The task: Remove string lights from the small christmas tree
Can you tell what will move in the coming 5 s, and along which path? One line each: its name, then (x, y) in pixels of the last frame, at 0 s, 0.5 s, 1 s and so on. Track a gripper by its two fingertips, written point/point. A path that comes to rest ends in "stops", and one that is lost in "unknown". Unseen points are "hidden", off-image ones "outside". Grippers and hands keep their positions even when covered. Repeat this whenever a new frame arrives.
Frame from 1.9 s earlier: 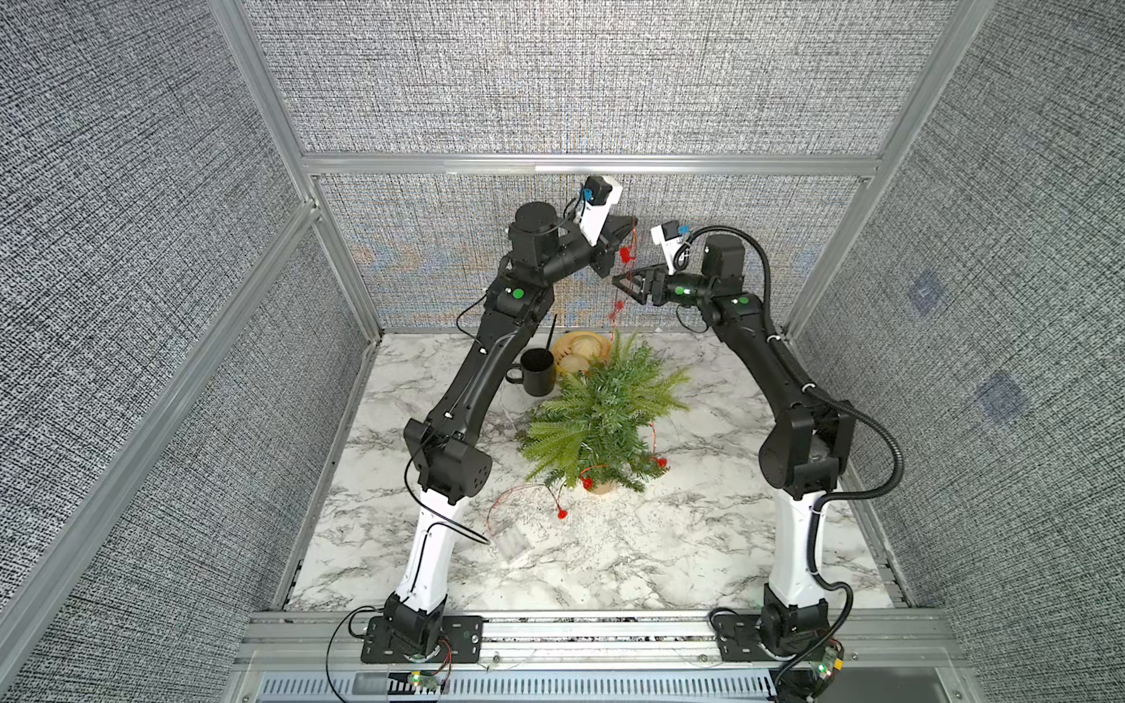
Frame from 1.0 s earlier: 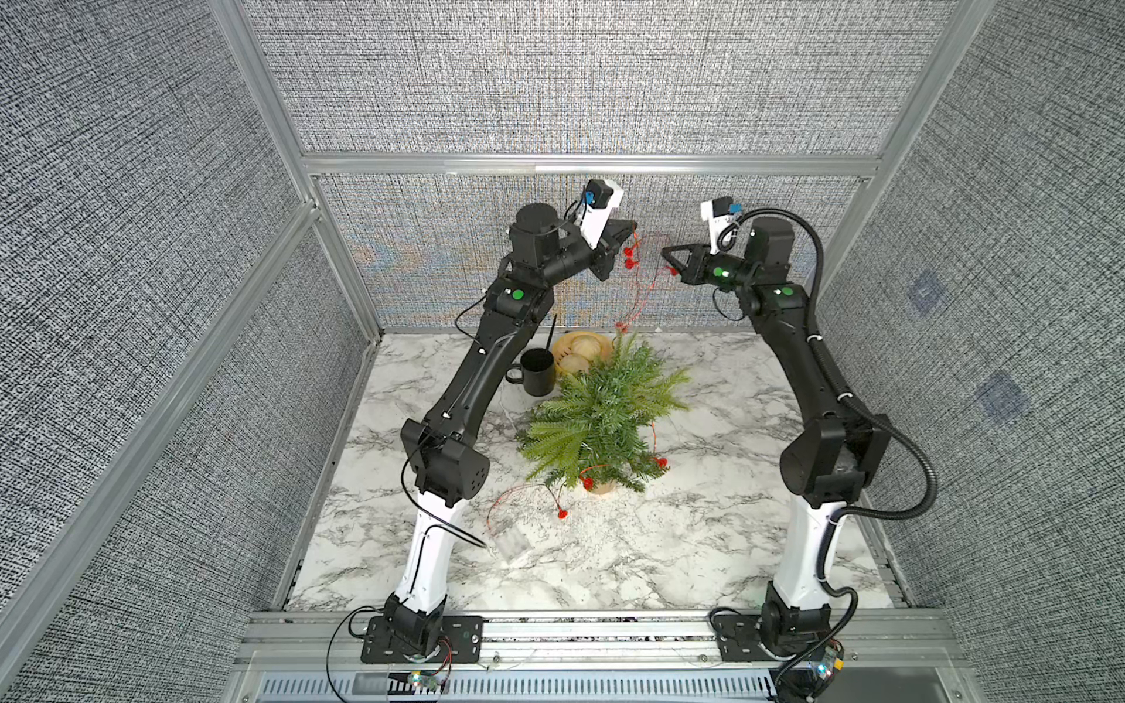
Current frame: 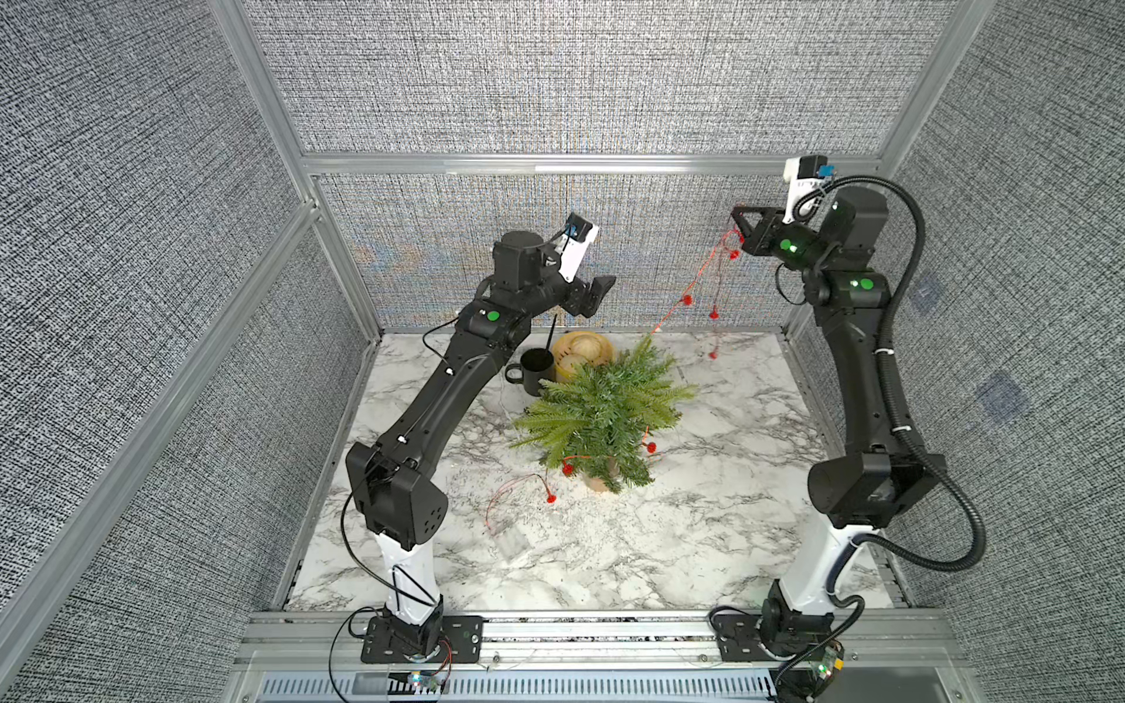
red string lights: (636, 397) (629, 396) (625, 391) (632, 380) (644, 379) (650, 385) (654, 392) (659, 390) (656, 390) (664, 417) (650, 448)
robot's left gripper: (578, 253)/(613, 278) (560, 274)/(596, 299) (549, 302)/(584, 325) (544, 314)/(579, 337) (521, 324)/(561, 342) (505, 348)/(547, 362) (508, 371)/(547, 383) (511, 374)/(548, 387) (511, 373)/(548, 388) (514, 368)/(551, 383) (516, 366)/(553, 381)
robot's right gripper: (735, 209)/(736, 209) (701, 216)/(702, 216) (690, 177)/(691, 177) (719, 155)/(720, 155) (756, 176)/(758, 176) (782, 193)/(784, 193) (798, 197)/(799, 197) (793, 181)/(795, 181) (816, 205)/(819, 204) (836, 286)/(838, 286) (807, 339)/(809, 340)

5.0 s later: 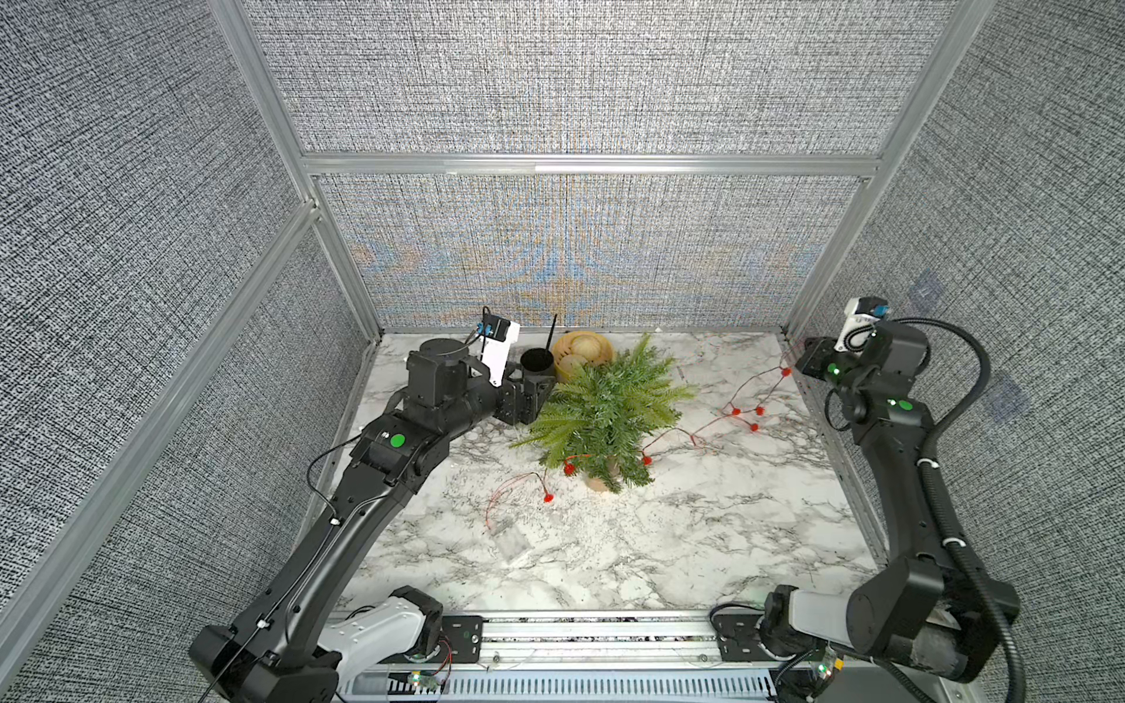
red string lights: (650, 448) (650, 448) (653, 433) (647, 408) (658, 416) (650, 420) (643, 450) stops
robot's left gripper: (516, 366)/(553, 381) (517, 370)/(553, 385) (517, 376)/(553, 390) (518, 376)/(554, 390) (520, 374)/(555, 388) (519, 373)/(555, 388) (518, 376)/(554, 391) (515, 393)/(550, 408) (513, 410)/(547, 425) (467, 426)/(517, 431) (484, 442)/(525, 445)
robot's right gripper: (807, 339)/(809, 340) (792, 336)/(793, 337) (781, 275)/(782, 275) (786, 242)/(788, 242) (800, 232)/(802, 232) (781, 280)/(782, 280) (757, 372)/(758, 373) (749, 373)/(766, 381) (742, 385)/(760, 400) (672, 453)/(681, 483) (654, 439)/(654, 466)

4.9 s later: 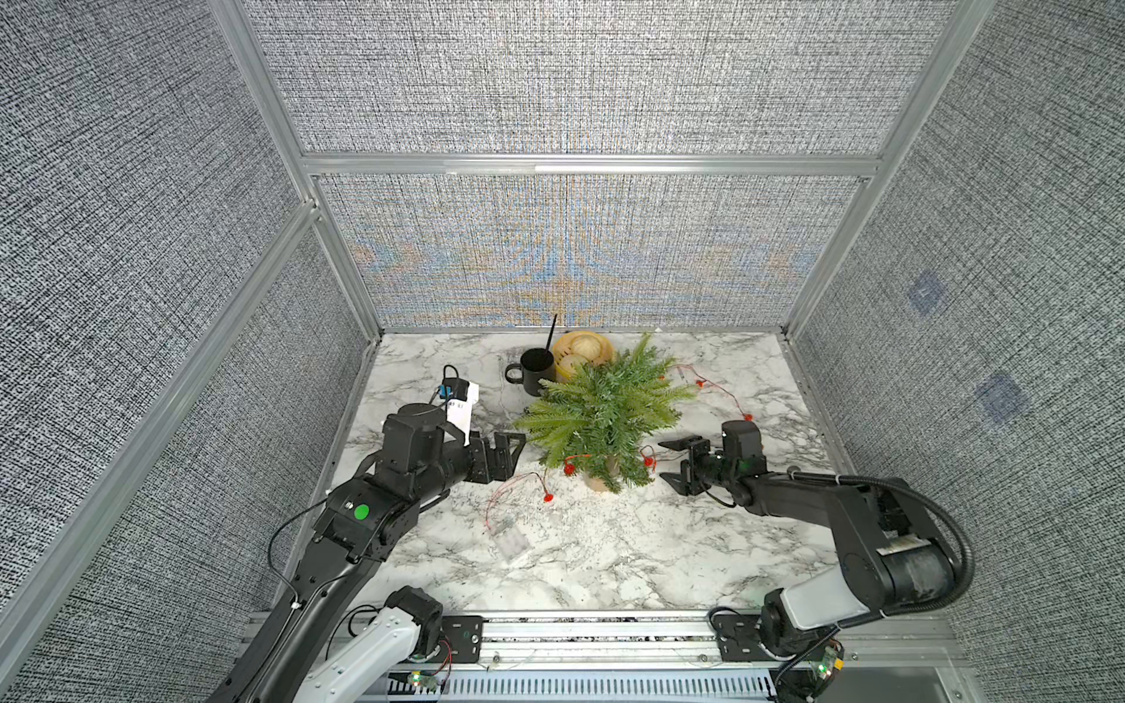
robot's left gripper: (481, 436)/(524, 439) (506, 458)/(537, 462) (521, 460)/(549, 464) (524, 456)/(552, 461) (524, 454)/(552, 460) (524, 453)/(552, 460) (523, 453)/(551, 460) (522, 454)/(550, 462) (522, 456)/(549, 464) (526, 471)/(550, 475) (537, 478)/(561, 482)
robot's right gripper: (659, 444)/(660, 473) (650, 442)/(650, 446) (669, 429)/(669, 430) (679, 428)/(679, 429) (690, 421)/(690, 423) (698, 415)/(698, 416) (705, 405)/(705, 406) (710, 388)/(710, 389) (710, 388)/(710, 389) (706, 424)/(707, 425) (693, 411)/(693, 412)

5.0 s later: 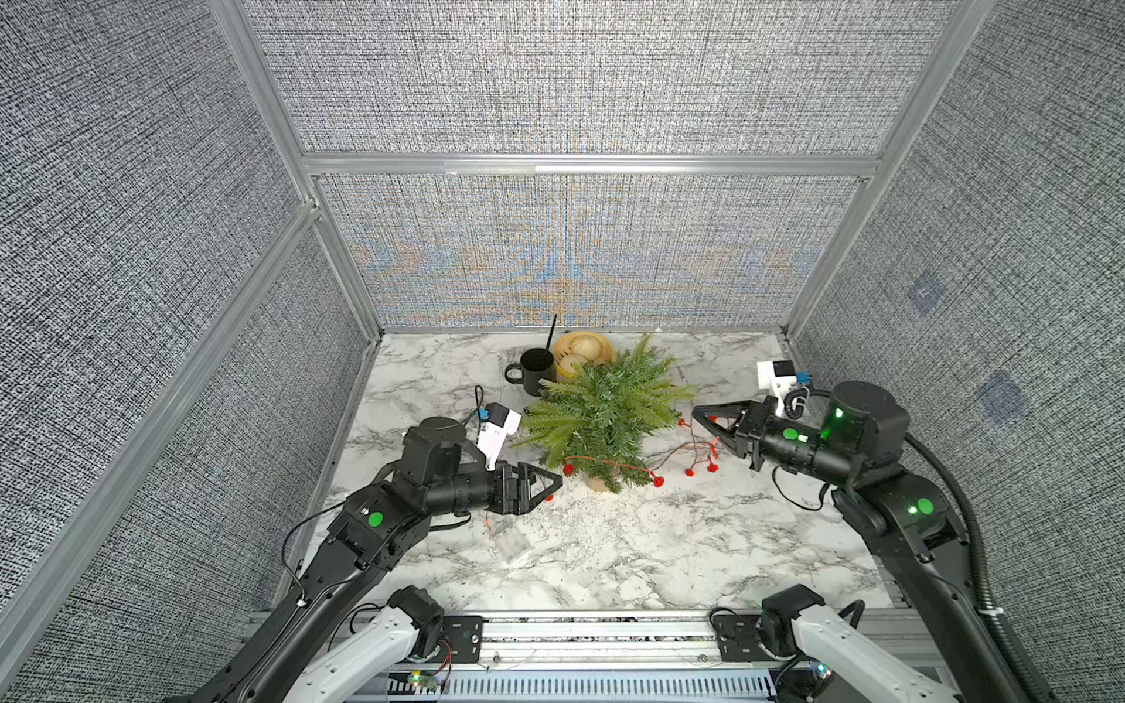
red string lights: (643, 462) (640, 460) (645, 469) (648, 476) (651, 481) (645, 489) stops
robot's left gripper: (537, 478)/(561, 482) (551, 479)/(578, 480) (555, 477)/(584, 475) (565, 487)/(595, 485) (579, 491)/(610, 486) (582, 484)/(612, 477) (577, 484)/(609, 476) (588, 478)/(617, 470) (587, 494)/(616, 486) (593, 495)/(621, 489) (595, 484)/(611, 478)
robot's right gripper: (693, 411)/(693, 412) (677, 417)/(677, 418) (691, 433)/(691, 433) (680, 445)/(680, 445) (693, 463)/(693, 464) (684, 480)/(684, 480) (660, 465)/(660, 465) (663, 477)/(663, 477) (655, 477)/(655, 477) stops

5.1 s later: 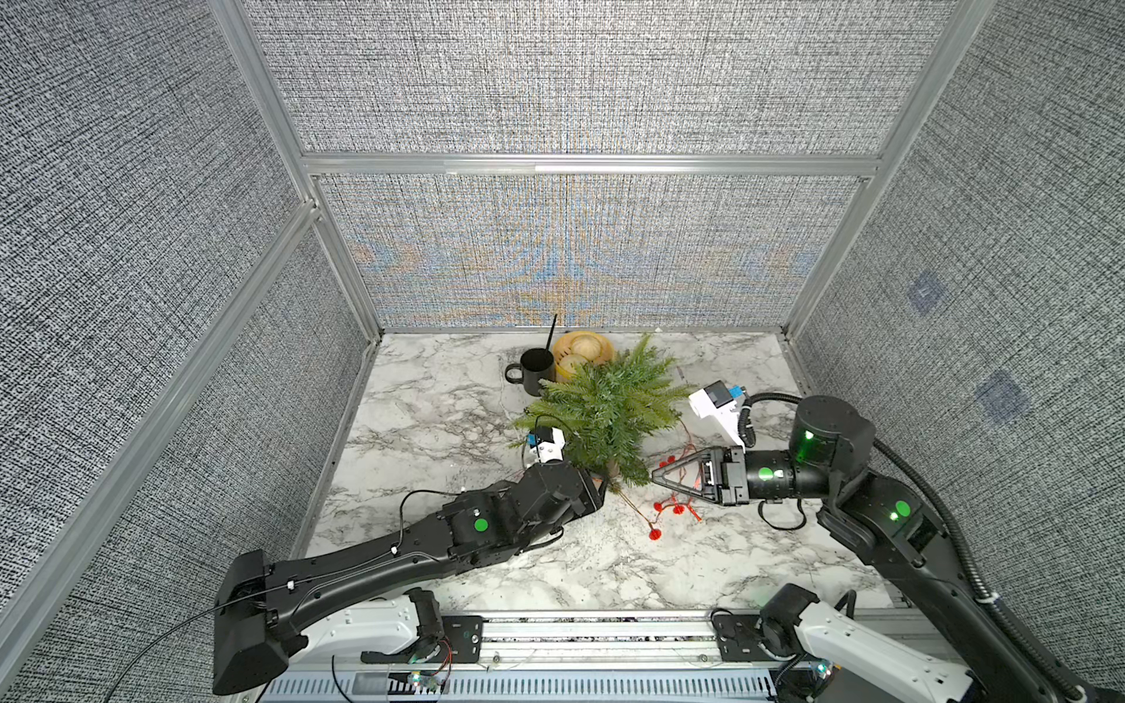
red string lights: (642, 492) (639, 491) (635, 493) (625, 493) (613, 492) (600, 492) (589, 487) (591, 490) (606, 501) (638, 528) (652, 531)
robot's left gripper: (593, 483)/(607, 477) (596, 472)/(604, 468) (595, 468)/(597, 467) (590, 458)/(591, 457) (570, 446)/(572, 446) (532, 447)/(533, 448) (500, 442)/(502, 443) (498, 425)/(500, 426) (511, 483)/(512, 484) (535, 523)/(560, 531) (514, 487)/(558, 495)
robot's right gripper: (653, 477)/(653, 477) (650, 477)/(650, 477) (647, 476)/(648, 476) (644, 475)/(644, 475) (637, 463)/(637, 463) (622, 469)/(622, 469) (610, 468)/(610, 468) (612, 460)/(613, 461) (636, 475)/(636, 475) (679, 503)/(680, 503) (725, 464)/(727, 465)

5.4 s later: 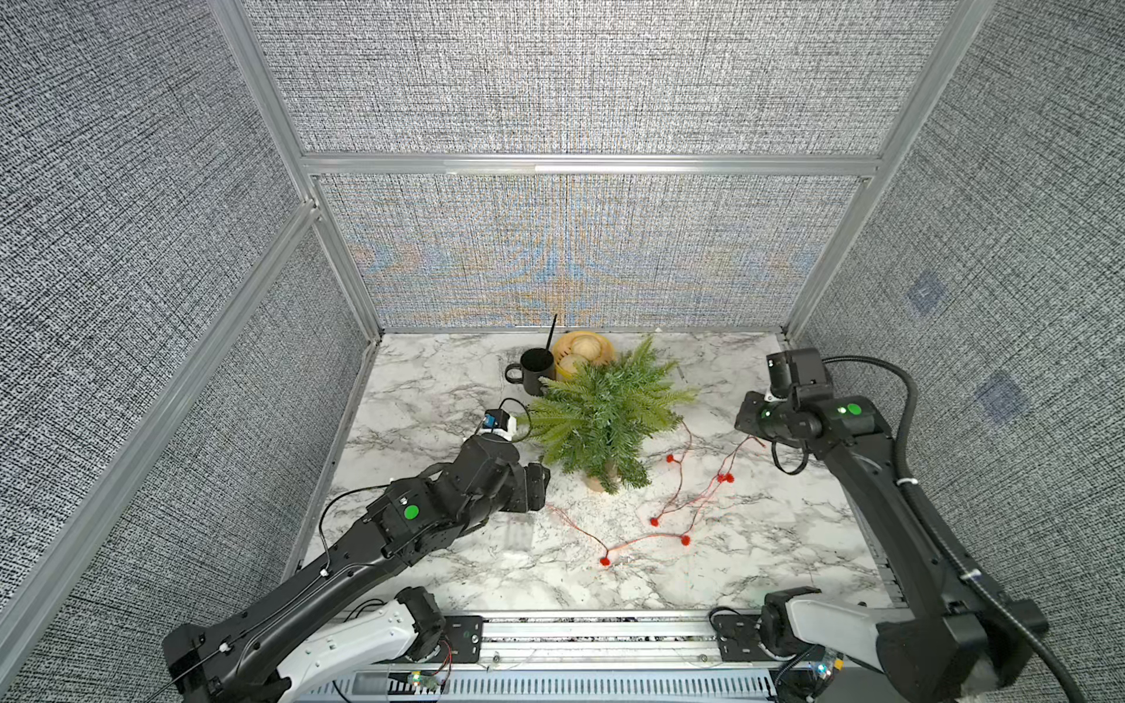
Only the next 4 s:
robot's left gripper: (507, 473)/(548, 475) (483, 472)/(522, 468) (476, 469)/(513, 461) (479, 458)/(515, 451) (478, 462)/(514, 455) (413, 444)/(464, 433) (389, 429)/(435, 419) (403, 429)/(447, 423) (410, 425)/(454, 421)
robot's right gripper: (751, 418)/(752, 419) (758, 409)/(760, 410) (737, 414)/(763, 422) (744, 447)/(774, 454) (717, 437)/(744, 438) (710, 426)/(753, 427) stops

